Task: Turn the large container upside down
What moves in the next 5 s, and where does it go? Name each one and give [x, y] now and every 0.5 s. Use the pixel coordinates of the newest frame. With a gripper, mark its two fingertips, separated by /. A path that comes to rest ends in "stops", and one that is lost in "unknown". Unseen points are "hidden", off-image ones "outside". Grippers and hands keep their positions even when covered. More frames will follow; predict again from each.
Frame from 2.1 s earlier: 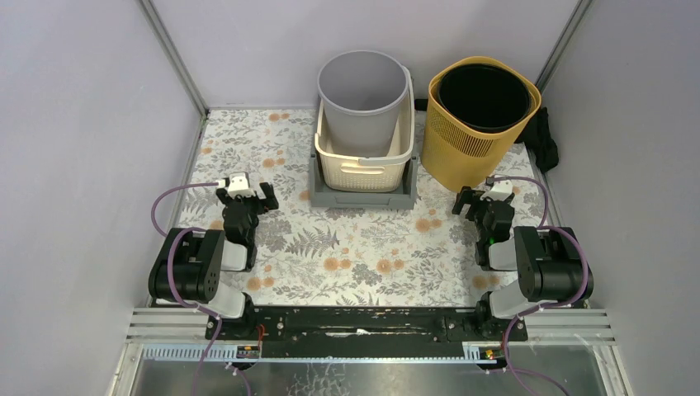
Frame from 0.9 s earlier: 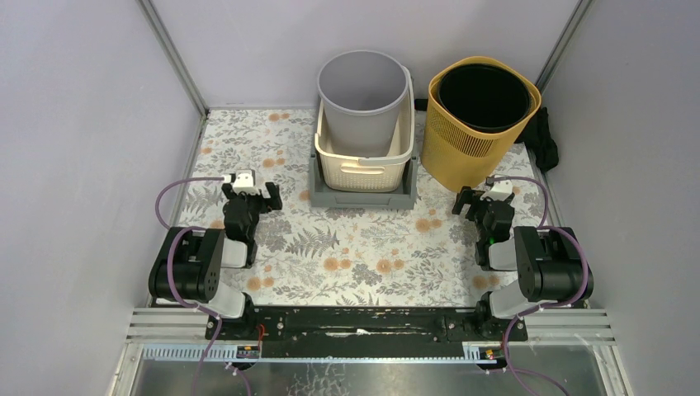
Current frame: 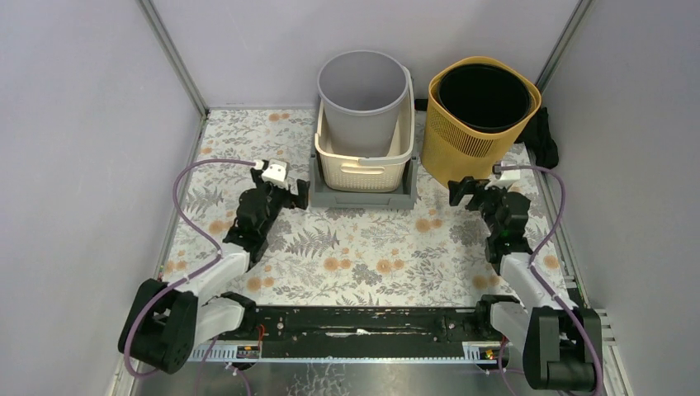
robot's left gripper: [278, 171]/[307, 178] [277, 145]/[309, 150] [270, 136]/[300, 134] [269, 146]/[293, 137] [299, 150]/[325, 145] [299, 161]/[325, 154] [299, 166]/[326, 159] [296, 167]/[324, 161] [296, 165]/[325, 159] [302, 104]/[333, 95] [302, 106]/[331, 97]
robot's right gripper: [450, 181]/[478, 180] [456, 151]/[483, 154] [450, 150]/[474, 143] [441, 149]/[458, 153] [437, 150]/[452, 156] [432, 160]/[446, 166] [430, 162]/[444, 170] [422, 165]/[438, 174] [410, 146]/[430, 148] [394, 166]/[415, 166] [397, 174]/[418, 173]

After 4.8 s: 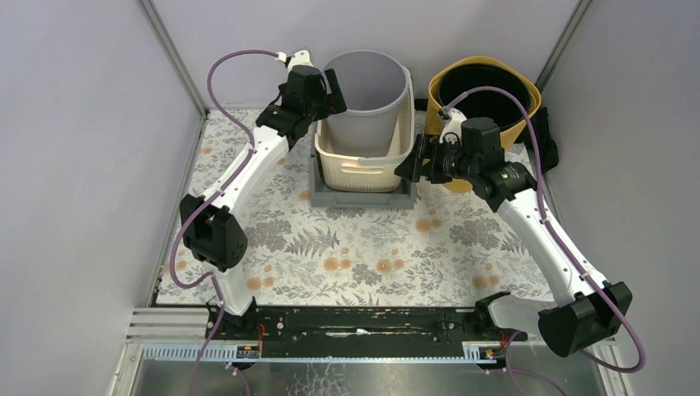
large grey bin: [363, 107] [363, 107] [367, 113] [356, 110] [356, 104] [364, 123] [364, 155] [359, 209] [350, 233] [350, 231] [360, 229]
robot's left gripper: [304, 106]/[333, 96] [306, 104]/[327, 97] [314, 102]/[314, 102] [300, 100]/[300, 100] [297, 90]/[297, 90] [293, 97]/[293, 97] [301, 140]/[301, 140] [306, 179]/[306, 179] [303, 204]/[303, 204] [297, 206]/[297, 206] [304, 219]/[304, 219]
robot's right gripper: [396, 171]/[418, 171] [397, 179]/[419, 178] [398, 182]/[419, 182] [399, 178]/[421, 178] [412, 164]/[437, 163] [431, 160]/[459, 160] [440, 161]/[470, 161] [440, 161]/[470, 161] [433, 170]/[462, 171] [427, 174]/[455, 174] [422, 177]/[450, 177]

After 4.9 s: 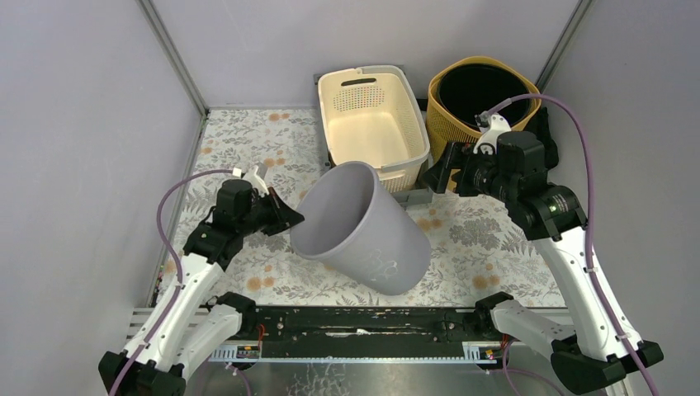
large grey bin: [360, 231] [360, 225] [354, 234] [351, 255] [350, 263] [351, 258] [351, 251] [352, 245] [357, 242] [360, 239] [363, 235]
robot's left gripper: [302, 217]/[302, 217] [307, 225]/[308, 224] [295, 236]/[310, 229] [290, 235]/[310, 225] [289, 224]/[309, 214] [291, 223]/[310, 213] [294, 218]/[313, 207] [295, 216]/[314, 205] [288, 208]/[311, 196] [280, 202]/[304, 192] [310, 221]/[325, 217]
robot's right gripper: [423, 175]/[451, 176] [418, 182]/[445, 182] [415, 185]/[442, 186] [412, 187]/[438, 187] [406, 199]/[429, 200] [405, 211]/[426, 210] [385, 234]/[401, 224] [360, 284]/[370, 266] [351, 284]/[366, 267] [350, 281]/[367, 264] [353, 276]/[371, 261]

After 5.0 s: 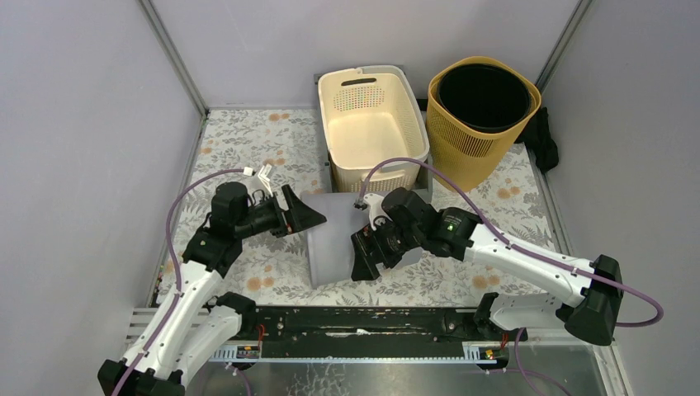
large grey bin: [363, 235] [362, 233] [368, 227] [373, 194] [360, 123] [327, 52] [295, 51] [291, 62] [287, 67] [286, 80] [280, 93]
robot's left gripper: [310, 222]/[325, 217] [328, 226]/[329, 225] [338, 222]/[338, 222] [340, 200]/[340, 200] [323, 133]/[323, 133] [307, 73]/[307, 73] [276, 68]/[276, 68] [282, 91]/[282, 91] [267, 90]/[267, 90] [272, 110]/[272, 105] [277, 135]/[276, 123]
robot's right gripper: [353, 276]/[371, 261] [353, 275]/[371, 261] [357, 269]/[376, 256] [385, 242]/[407, 225] [399, 243]/[423, 227] [404, 244]/[428, 229] [403, 248]/[428, 233] [397, 252]/[422, 237] [392, 252]/[417, 237] [383, 252]/[408, 239] [379, 252]/[403, 238]

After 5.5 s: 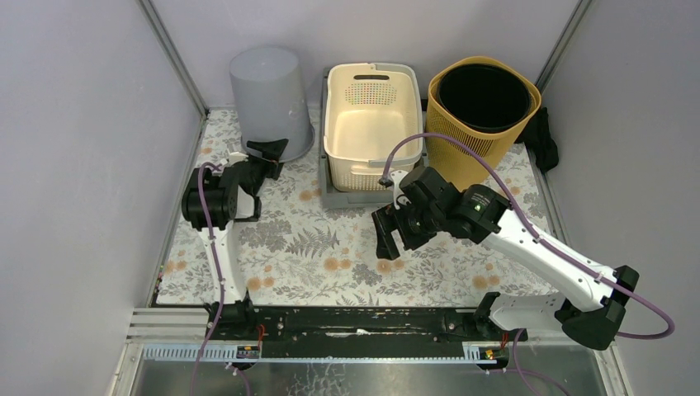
large grey bin: [271, 103] [269, 109] [268, 111] [268, 113] [268, 113] [264, 111] [255, 105] [245, 100] stops
robot's left gripper: [276, 152]/[277, 136] [276, 165]/[279, 146] [271, 179]/[277, 158] [268, 187]/[280, 167] [294, 148]/[312, 133] [312, 111]/[332, 101] [272, 113]/[289, 100] [261, 125]/[277, 110] [244, 133]/[261, 115] [296, 142]/[317, 130] [341, 193]/[363, 191]

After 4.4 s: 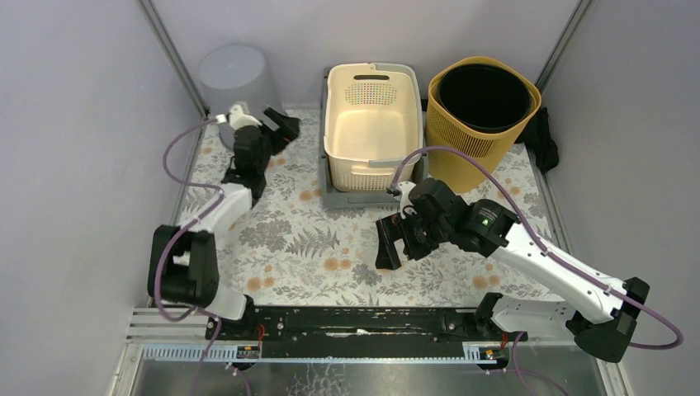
robot's left gripper: [274, 132]/[293, 117] [334, 185]/[356, 180] [343, 206]/[366, 206] [338, 218]/[360, 220] stops
robot's right gripper: [377, 264]/[403, 251] [373, 261]/[399, 247] [364, 226]/[392, 213] [397, 125]/[433, 123] [441, 110]/[471, 112] [441, 111]/[463, 113] [443, 98]/[461, 102] [439, 99]/[454, 102] [449, 97]/[459, 99] [452, 96]/[454, 97] [452, 96]/[454, 96]

